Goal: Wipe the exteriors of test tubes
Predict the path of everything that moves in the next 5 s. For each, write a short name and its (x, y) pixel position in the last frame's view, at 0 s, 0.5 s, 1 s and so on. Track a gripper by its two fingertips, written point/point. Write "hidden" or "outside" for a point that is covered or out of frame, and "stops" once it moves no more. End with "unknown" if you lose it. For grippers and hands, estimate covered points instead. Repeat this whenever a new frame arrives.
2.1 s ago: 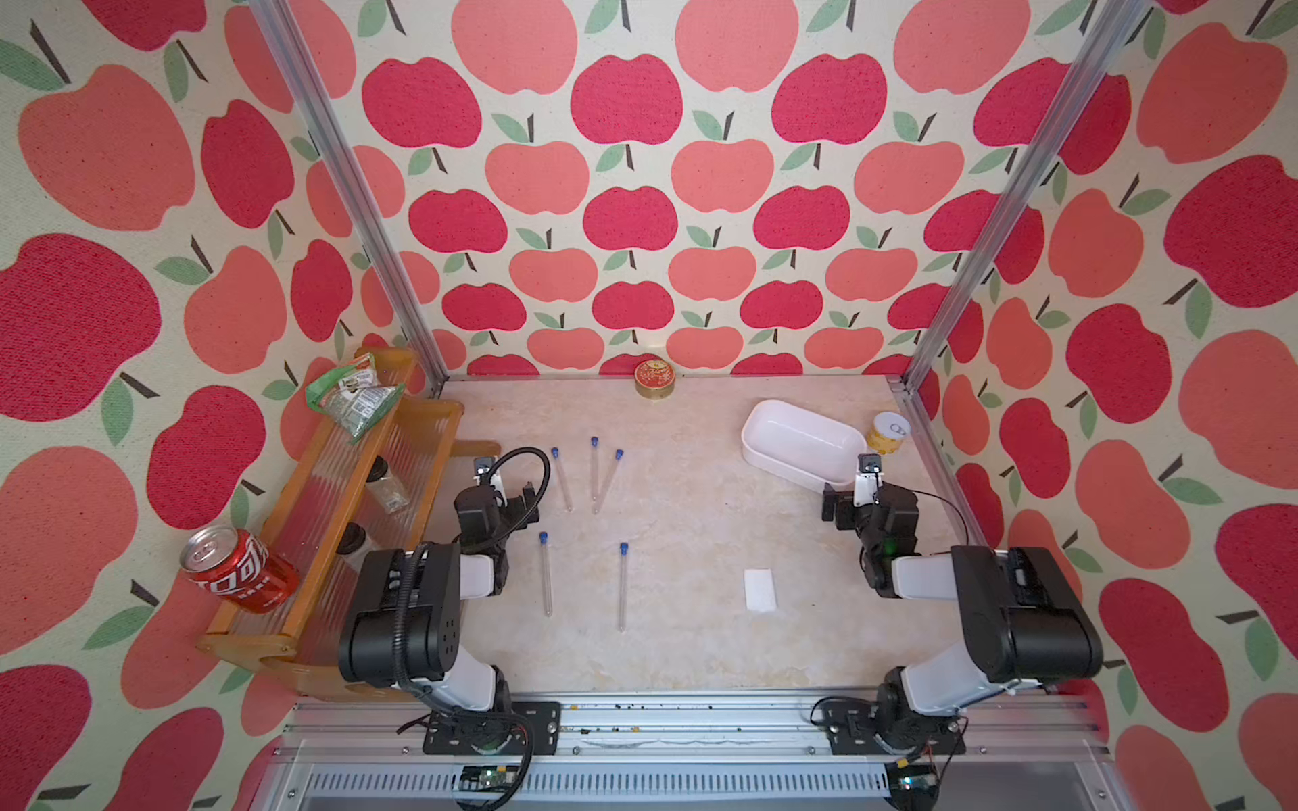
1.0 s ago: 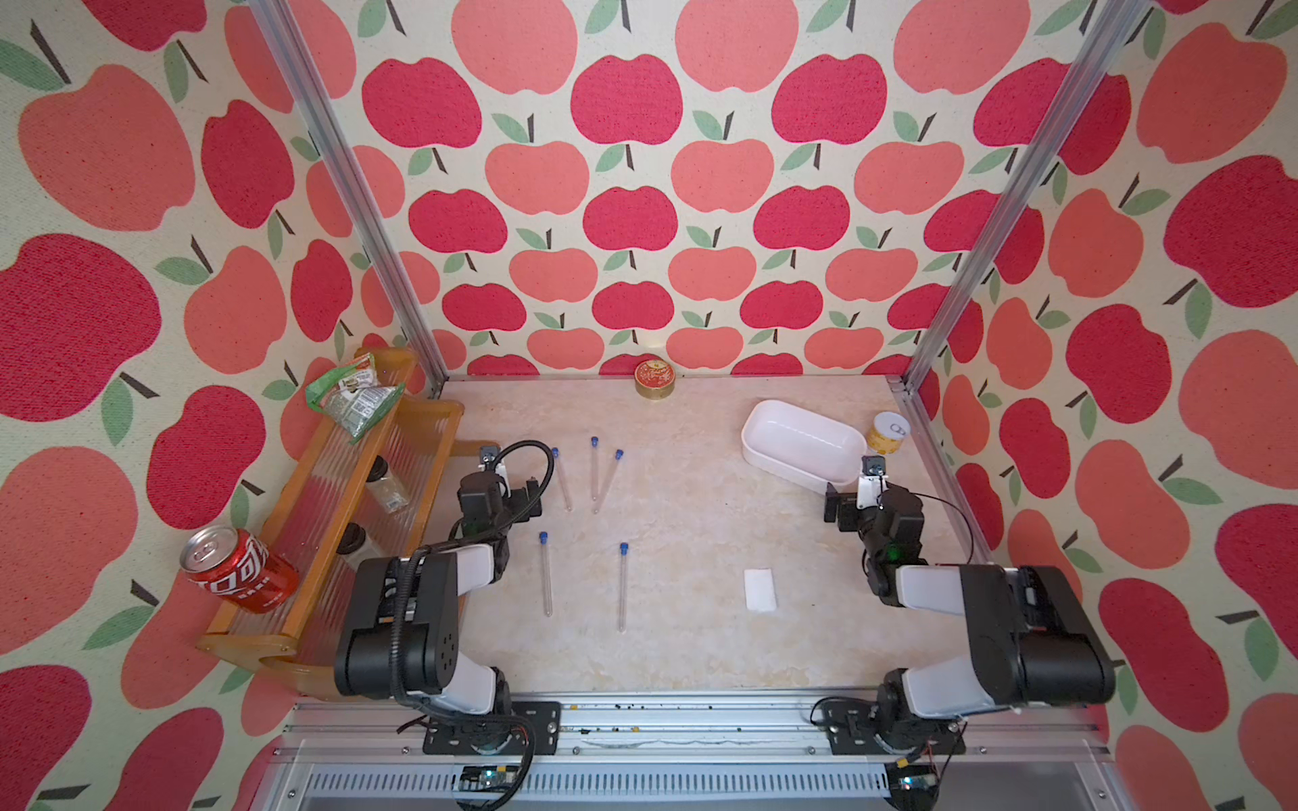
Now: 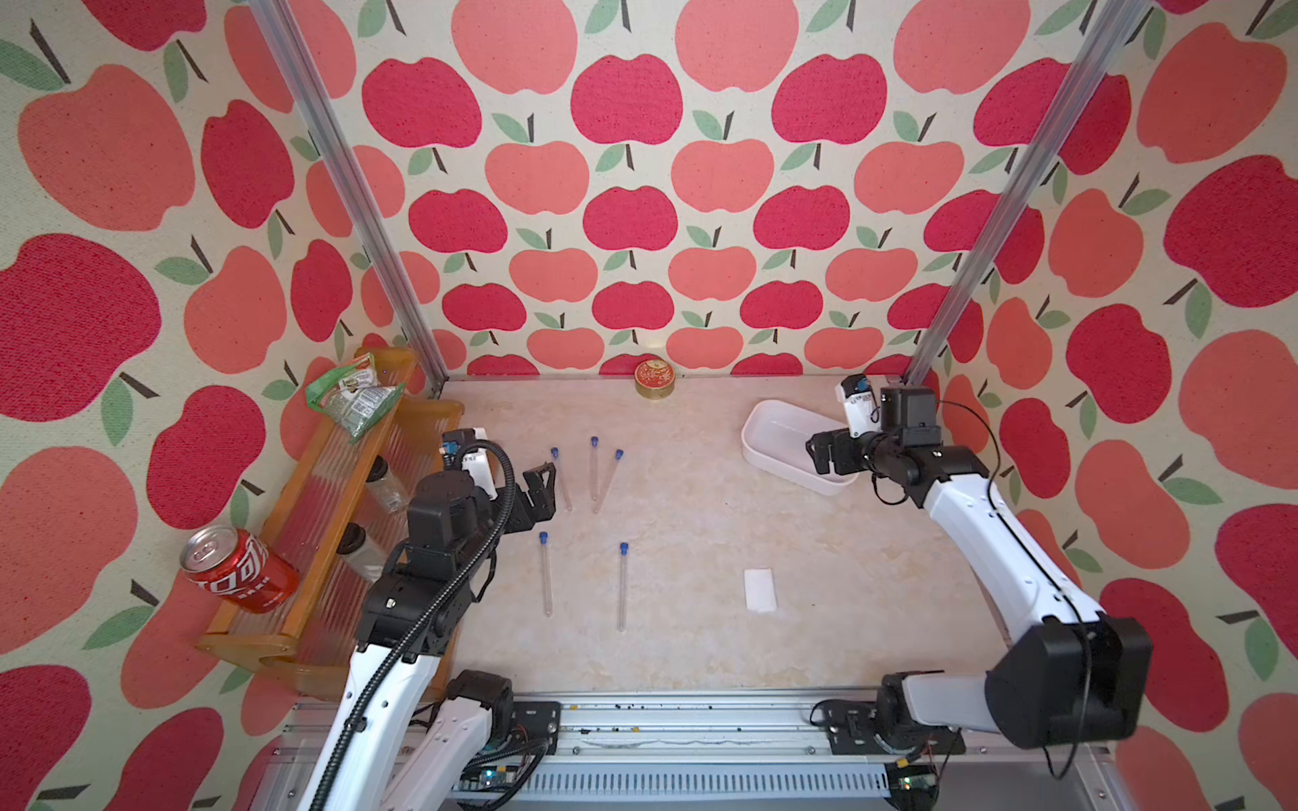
white plastic tray: (803, 444) (803, 444) (803, 444) (781, 453) (759, 463) (732, 478) (694, 503) (681, 509) stops
robot's left gripper: (494, 478)/(550, 467) (496, 524)/(549, 513) (498, 537)/(551, 525) (494, 543)/(547, 530) (491, 543)/(545, 533) (490, 545)/(544, 534) (490, 545)/(544, 535) (490, 545)/(544, 535) (490, 545)/(544, 535) (491, 545)/(545, 535) (514, 545)/(565, 526)
robot's right gripper: (811, 442)/(859, 434) (780, 458)/(807, 449) (776, 457)/(796, 449) (774, 462)/(781, 459) (732, 457)/(735, 456) (693, 462)/(695, 462) (641, 487)/(644, 487) (637, 491)/(640, 491) (632, 504)/(652, 507) (627, 495)/(675, 497) (755, 568)/(809, 561)

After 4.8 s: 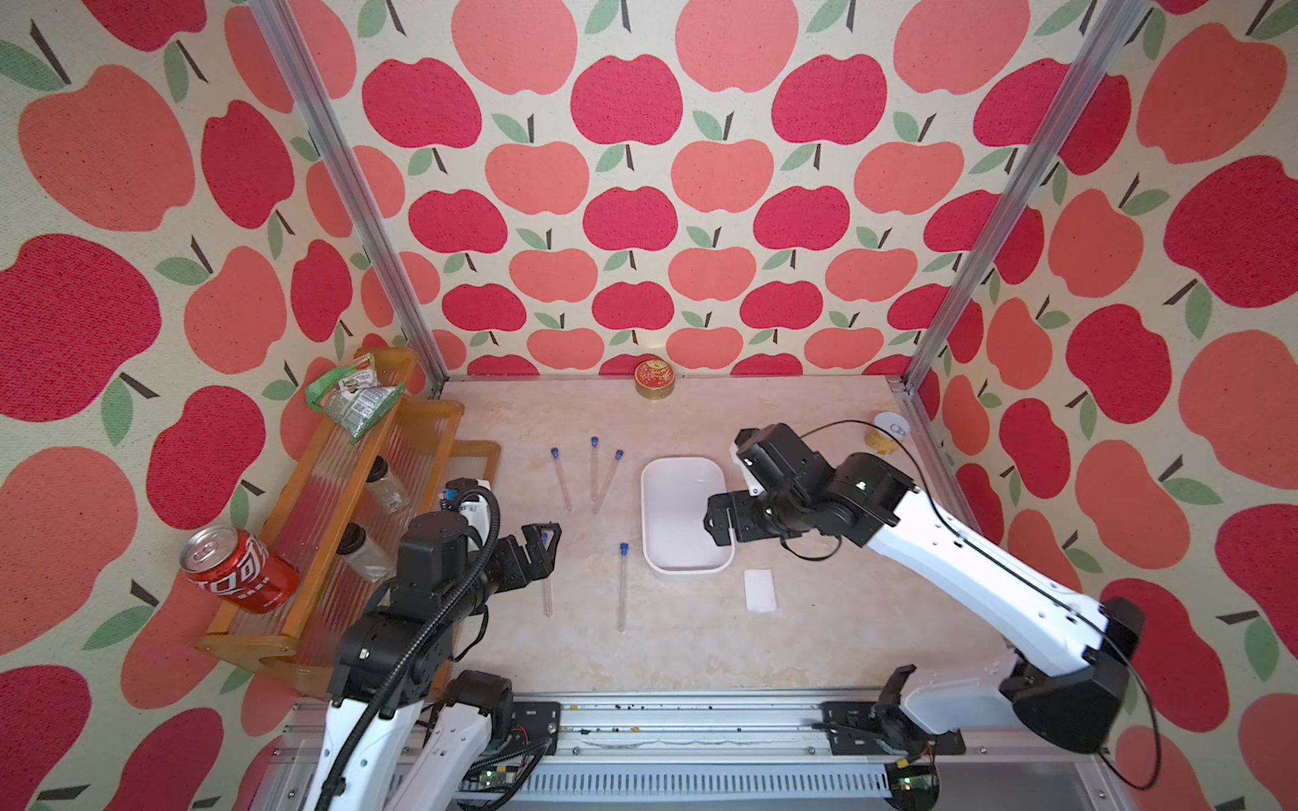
white wipe: (759, 590) (759, 590) (759, 590) (759, 590) (759, 590) hidden hidden (805, 556) (813, 559) stops
robot's left gripper: (503, 543)/(556, 529) (536, 542)/(591, 525) (556, 545)/(613, 538) (548, 549)/(605, 540) (544, 553)/(600, 541) (543, 556)/(598, 542) (553, 568)/(608, 557) (576, 566)/(624, 558) (608, 545)/(626, 542) stops
robot's right gripper: (702, 520)/(755, 514) (770, 611)/(823, 606) (765, 605)/(791, 604) (758, 596)/(776, 595) (755, 597)/(771, 594) (754, 596)/(759, 595) (780, 580)/(781, 579) (805, 570)/(806, 570) (818, 573)/(820, 573) stops

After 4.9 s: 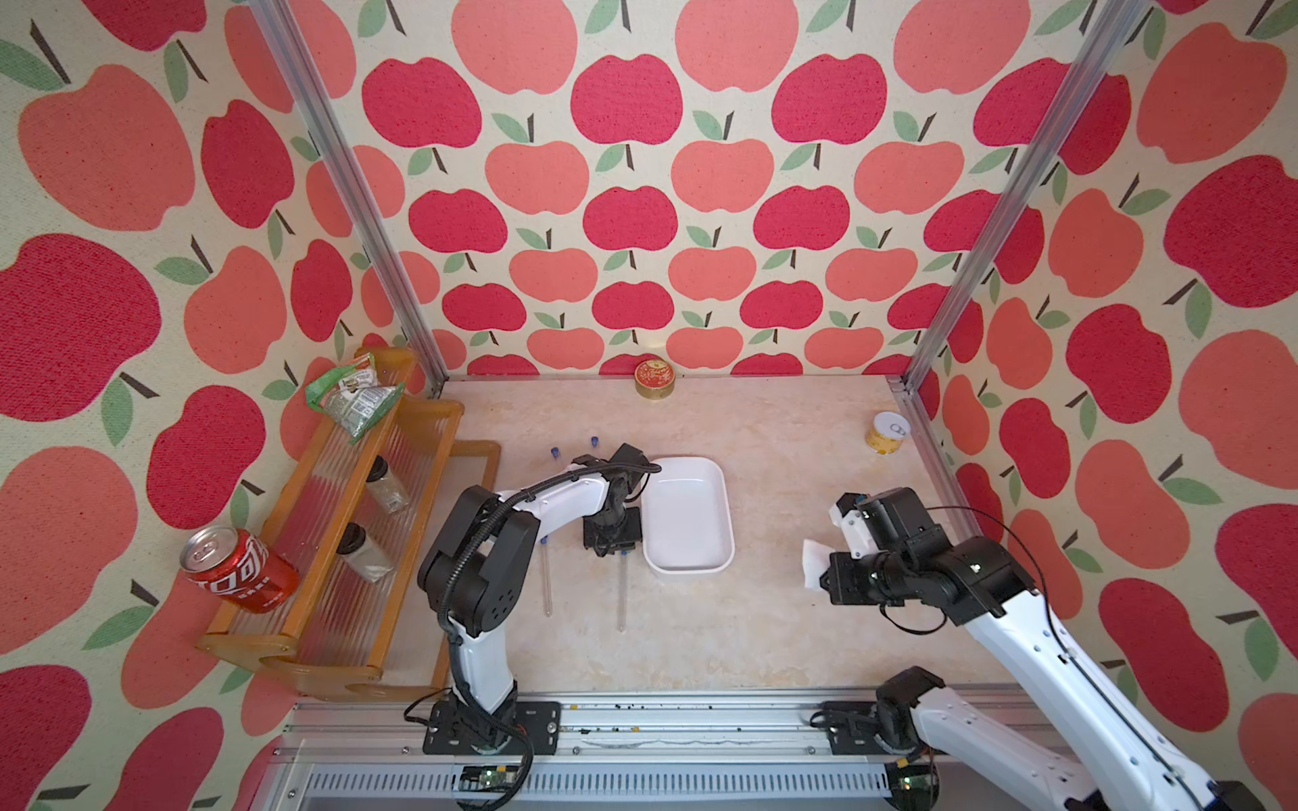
white wipe: (819, 564) (821, 566) (811, 566) (766, 563) (685, 560) (653, 562) (657, 544) (664, 555) (670, 574) (666, 543) (669, 560)
blue-capped test tube: (623, 584) (619, 586) (619, 587) (617, 570) (622, 545) (637, 546) (645, 549) (649, 550) (652, 549) stops
robot's left gripper: (614, 552)/(628, 550) (616, 551)/(626, 550) (618, 552)/(624, 552) (607, 534)/(613, 533) (611, 510)/(616, 509) (629, 500)/(635, 499) (638, 505)/(644, 504) stops
robot's right gripper: (821, 581)/(822, 581) (824, 583)/(826, 583) (824, 583)/(825, 583) (776, 578)/(777, 578) (682, 561)/(683, 561) (655, 581)/(656, 580) (661, 544)/(662, 544) (662, 559)/(664, 559) (673, 589)/(674, 589) (669, 544)/(670, 544) (671, 574)/(673, 574)

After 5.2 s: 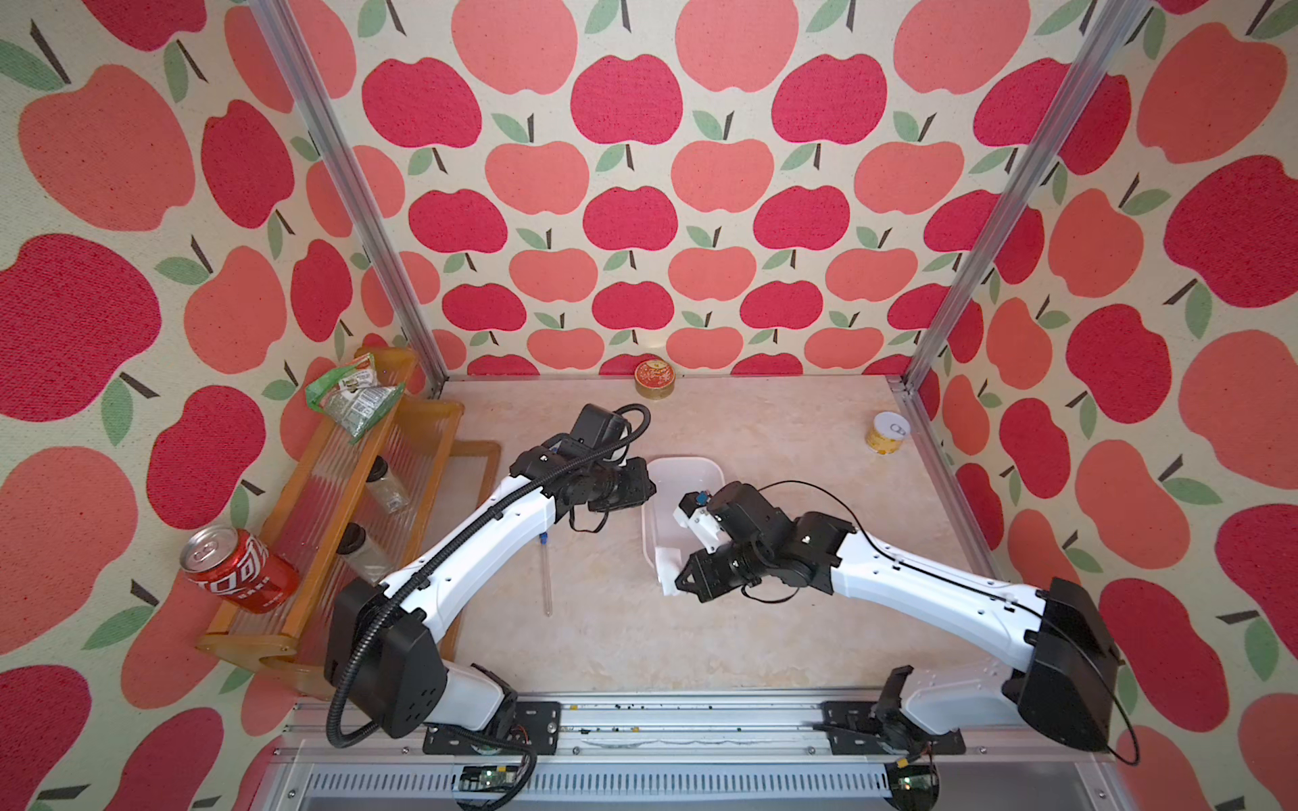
white wipe: (671, 572) (679, 539) (684, 541) (707, 565) (707, 573) (701, 557) (710, 519) (708, 527) (704, 562) (708, 534) (709, 539)
blue-capped test tube: (655, 537) (669, 533) (671, 539) (673, 539) (683, 534) (693, 537) (696, 547) (692, 547) (692, 537) (696, 545) (698, 548)
robot's left gripper: (646, 492)/(651, 491) (663, 488)/(668, 487) (667, 495)/(672, 494) (667, 494)/(672, 493) (678, 488)/(682, 487) (685, 491)/(689, 490) (690, 501)/(694, 500) (686, 500)/(691, 499) (686, 491)/(690, 490) (693, 498)/(698, 497) (693, 499)/(698, 498)
robot's right gripper: (676, 581)/(677, 580) (679, 548)/(680, 547) (681, 546)/(682, 546) (708, 579)/(709, 579) (711, 586)/(713, 586) (701, 573)/(702, 573) (706, 533)/(707, 533) (705, 543)/(706, 543) (703, 574)/(704, 574) (706, 543)/(706, 543) (707, 552)/(708, 552)

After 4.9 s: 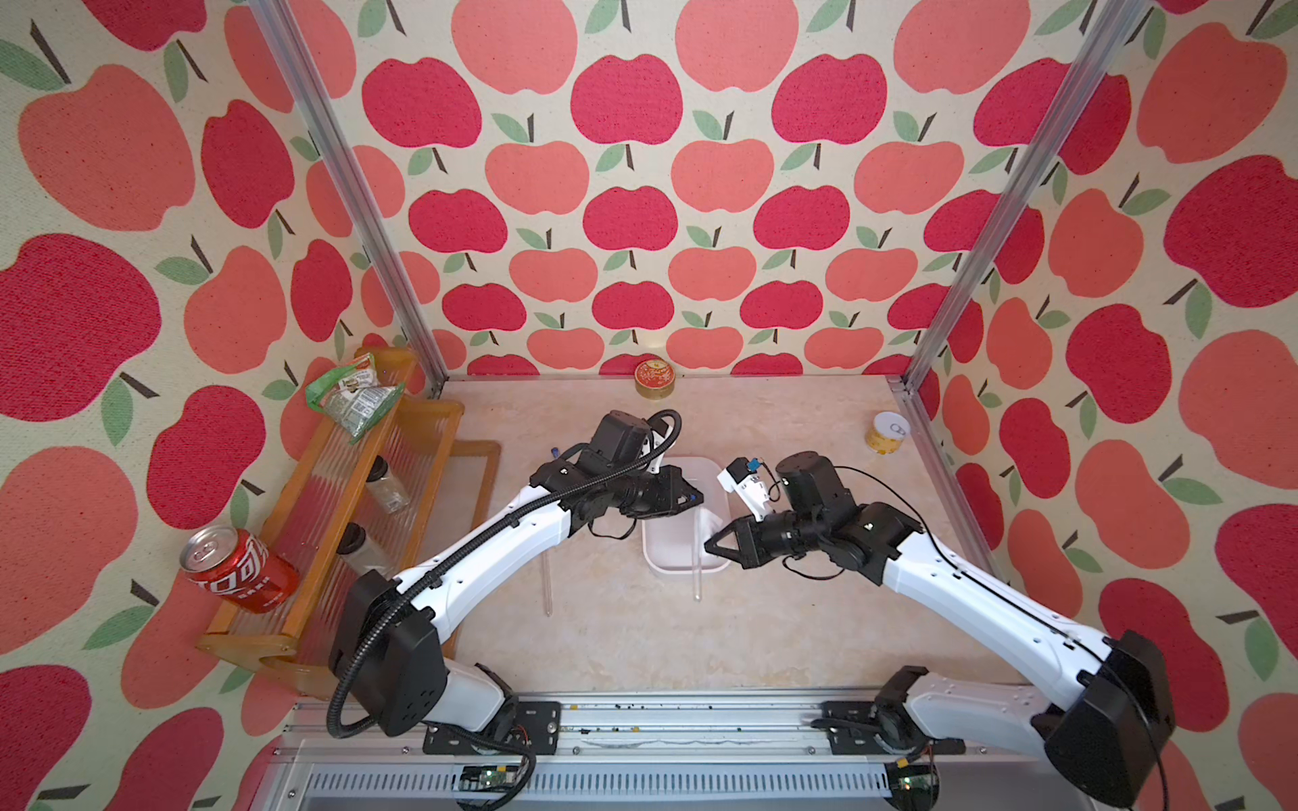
white wipe: (710, 529) (709, 564) (714, 552) (712, 555) (705, 574) (694, 578) (695, 542) (696, 528) (696, 570) (694, 536) (694, 534)
robot's right gripper: (705, 545)/(706, 545) (707, 587)/(707, 587) (713, 552)/(714, 552) (710, 542)/(711, 542) (708, 603)/(708, 602) (701, 591)/(702, 590) (702, 555)/(703, 555) (700, 532)/(701, 532) (700, 584)/(701, 583) (700, 551)/(701, 551) (697, 537)/(698, 536)

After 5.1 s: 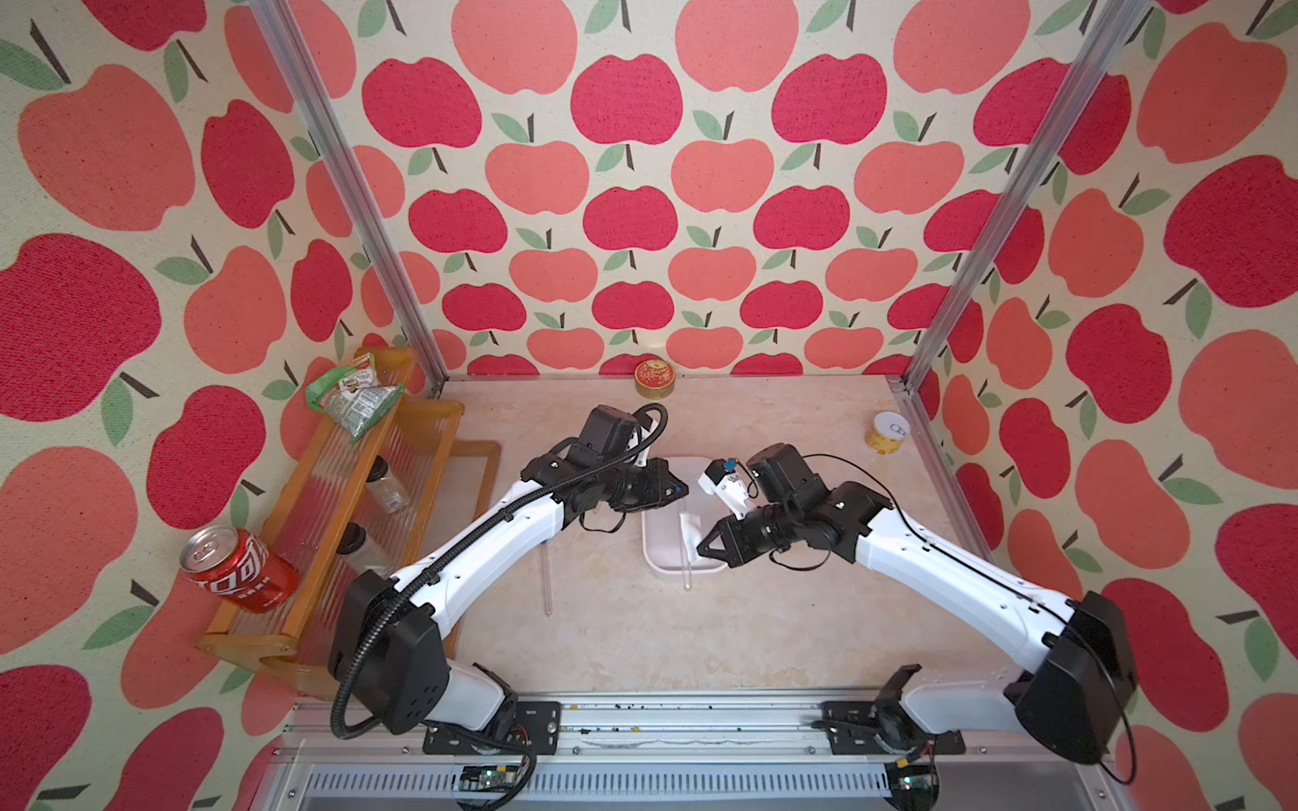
white wipe: (694, 537) (708, 584) (704, 572) (702, 556) (702, 532) (700, 541) (700, 569) (693, 545) (690, 543) (706, 580) (744, 588)
blue-capped test tube: (685, 539) (685, 539) (685, 539) (688, 544) (689, 551) (686, 551) (685, 545) (685, 545) (685, 539) (683, 514) (679, 499)
robot's left gripper: (679, 493)/(684, 492) (679, 492)/(683, 491) (679, 492)/(683, 491) (682, 495)/(686, 494) (686, 506)/(691, 505) (683, 503)/(687, 502) (679, 496)/(683, 495) (680, 497)/(685, 496) (680, 497)/(684, 496) (677, 471)/(681, 470) (679, 465)/(683, 463)
robot's right gripper: (698, 548)/(699, 548) (716, 594)/(717, 594) (712, 583)/(714, 583) (704, 574)/(705, 574) (702, 538)/(703, 538) (698, 549)/(699, 549) (706, 587)/(707, 587) (703, 560)/(703, 560) (697, 544)/(698, 544) (707, 593)/(708, 593) (779, 595)/(780, 594)

